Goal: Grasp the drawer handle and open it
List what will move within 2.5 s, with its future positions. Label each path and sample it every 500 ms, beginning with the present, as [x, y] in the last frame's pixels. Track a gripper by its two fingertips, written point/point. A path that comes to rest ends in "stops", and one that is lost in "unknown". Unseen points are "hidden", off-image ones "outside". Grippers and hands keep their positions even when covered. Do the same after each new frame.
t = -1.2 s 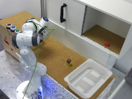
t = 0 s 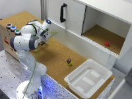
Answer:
wooden drawer with black handle: [28, 39] [30, 40] [32, 42] [34, 43] [35, 44] [36, 45]
gripper: [41, 39]/[40, 38] [44, 41]/[43, 40] [47, 43]/[45, 41] [48, 44]/[47, 42] [50, 45]/[49, 44] [52, 46]/[51, 45]

